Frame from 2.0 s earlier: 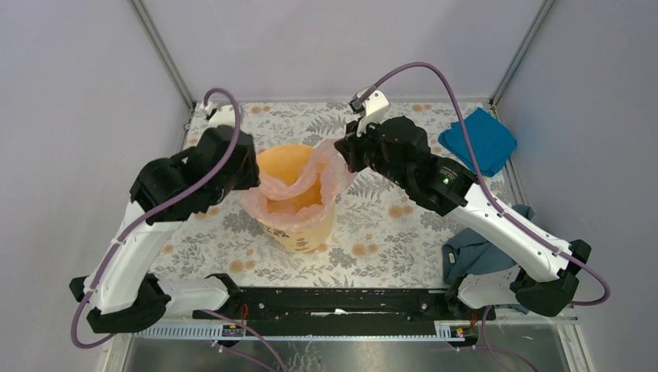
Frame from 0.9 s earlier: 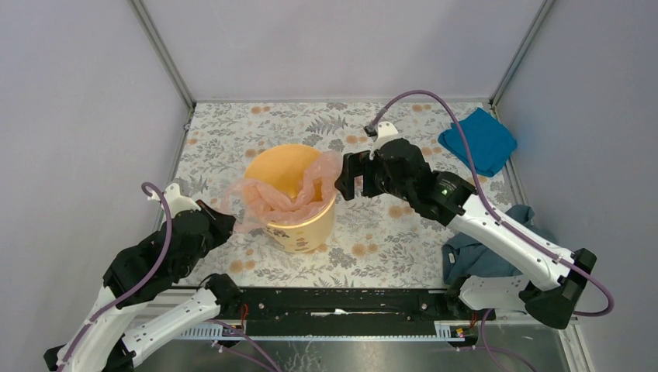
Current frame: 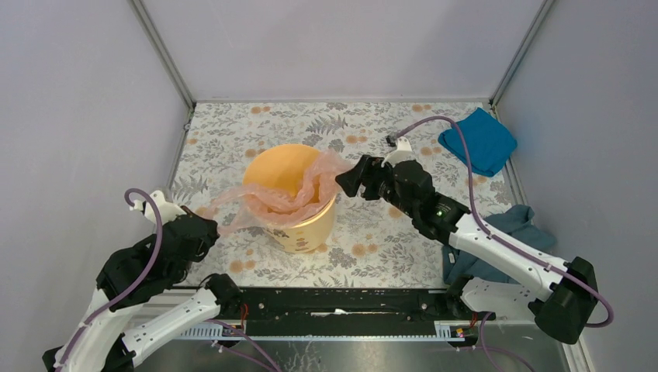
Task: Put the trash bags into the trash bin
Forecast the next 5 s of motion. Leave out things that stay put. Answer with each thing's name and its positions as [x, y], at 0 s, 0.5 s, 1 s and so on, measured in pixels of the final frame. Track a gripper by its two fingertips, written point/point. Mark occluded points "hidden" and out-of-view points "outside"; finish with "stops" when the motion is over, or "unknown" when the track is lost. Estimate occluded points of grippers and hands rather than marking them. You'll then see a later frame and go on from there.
pink trash bag: [287, 195] [289, 195] [298, 197] [297, 195] [301, 190] [305, 185] stops
yellow trash bin: [292, 197] [292, 197] [292, 197] [292, 197] [297, 193] [301, 188] stops
robot's left gripper: [214, 221]/[214, 221] [213, 222]/[213, 222] [221, 227]/[221, 227] [221, 228]/[221, 228] [230, 220]/[230, 220] [247, 199]/[247, 199] [250, 206]/[252, 205] [227, 218]/[254, 200] [234, 173]/[268, 169] [238, 178]/[272, 179] [232, 176]/[265, 176]
robot's right gripper: [337, 177]/[357, 176] [350, 180]/[350, 180] [367, 201]/[367, 201] [363, 201]/[363, 201] [348, 194]/[349, 193] [352, 189]/[363, 185] [366, 183]/[386, 168] [345, 174]/[358, 160] [343, 172]/[353, 162] [345, 172]/[350, 168] [344, 161]/[345, 160]

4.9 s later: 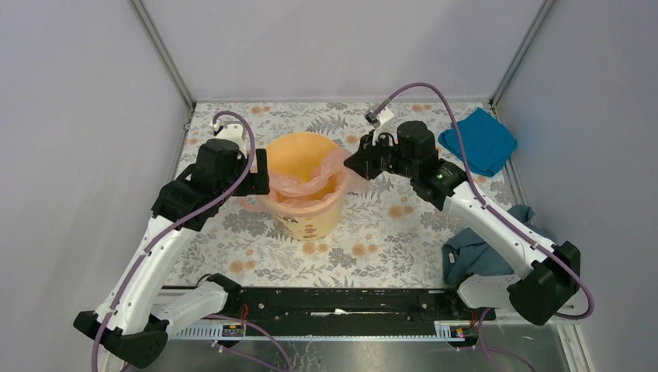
pink trash bag: [306, 183] [307, 182] [307, 180] [307, 179] [304, 179] [303, 177] [302, 173] [297, 172] [302, 177] [304, 181] [306, 183]
robot's left gripper: [233, 178]/[267, 178] [236, 174]/[270, 177] [251, 168]/[283, 175] [250, 170]/[282, 177] [251, 172]/[268, 174] [254, 163]/[258, 162] [250, 158]/[253, 158] [250, 153]/[252, 152] [257, 152]/[258, 151] [261, 159]/[261, 159] [255, 171]/[263, 166]
robot's right gripper: [345, 162]/[345, 162] [343, 154]/[343, 154] [344, 146]/[344, 146] [341, 134]/[341, 134] [340, 134]/[340, 134] [339, 134]/[339, 134] [331, 130]/[334, 130] [326, 126]/[326, 126] [333, 144]/[333, 144] [330, 122]/[330, 122] [340, 145]/[340, 145]

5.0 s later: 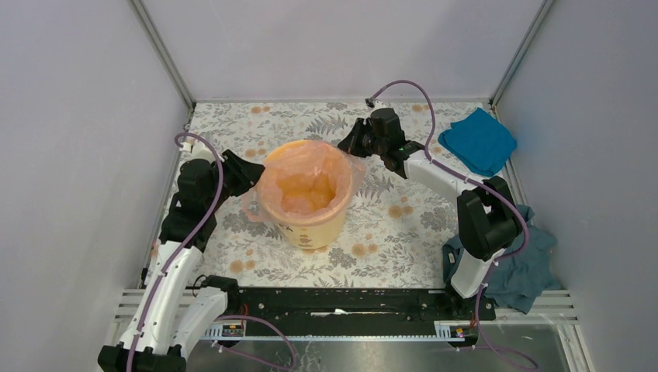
robot's left gripper: [256, 170]/[263, 166] [250, 178]/[261, 171] [247, 174]/[262, 165] [248, 170]/[254, 166] [251, 160]/[252, 160] [257, 176]/[257, 176] [259, 177]/[259, 177] [265, 183]/[265, 183] [268, 184]/[268, 184] [270, 191]/[270, 191] [268, 195]/[268, 195]
robot's right gripper: [340, 145]/[340, 145] [340, 144]/[340, 144] [339, 144]/[339, 144] [339, 145]/[339, 145] [337, 144]/[337, 144] [334, 134]/[334, 134] [344, 156]/[344, 156] [362, 130]/[373, 135] [346, 150]/[351, 155] [354, 176]/[354, 176] [361, 177]/[361, 177]

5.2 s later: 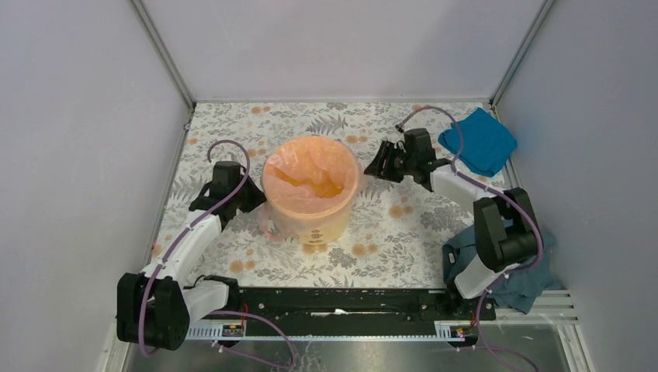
robot's left gripper: [266, 197]/[266, 197] [265, 197]/[265, 197] [264, 197]/[265, 197] [264, 198]/[265, 198] [265, 199]/[265, 199] [260, 202]/[268, 197] [236, 203]/[260, 188] [227, 176]/[254, 164] [258, 174]/[277, 166] stops
robot's right gripper: [365, 171]/[377, 174] [338, 106]/[365, 99] [301, 187]/[317, 174] [297, 206]/[317, 192] [296, 212]/[318, 198] [295, 197]/[318, 183] [292, 183]/[313, 172] [296, 192]/[304, 187] [290, 190]/[304, 185] [289, 182]/[307, 173] [305, 168]/[322, 159]

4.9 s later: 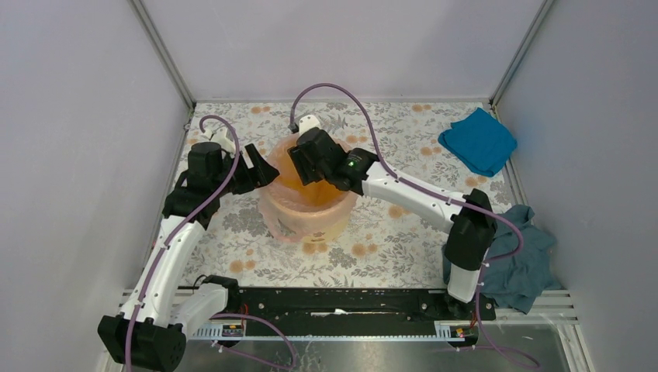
pink trash bag: [306, 187] [306, 187] [307, 185] [307, 185] [306, 185] [306, 186] [307, 185] [308, 185] [303, 186] [269, 195] [214, 211]
yellow trash bin: [309, 188] [309, 188] [309, 188] [309, 188] [309, 188] [309, 188] [309, 188] [309, 188] [304, 189] [271, 198] [217, 215]
robot's left gripper: [257, 178]/[277, 171] [258, 180]/[277, 173] [258, 180]/[277, 173] [260, 184]/[279, 177] [265, 177]/[284, 172] [249, 182]/[274, 175] [242, 174]/[268, 167] [231, 151]/[258, 148] [229, 149]/[256, 147] [225, 148]/[253, 146] [220, 148]/[248, 146]
robot's right gripper: [303, 171]/[319, 162] [306, 174]/[323, 164] [298, 198]/[320, 185] [296, 200]/[319, 186] [301, 189]/[326, 174] [299, 181]/[320, 168] [298, 169]/[327, 153] [391, 134]/[421, 136] [360, 180]/[376, 193] [315, 192]/[333, 200] [261, 204]/[281, 210]

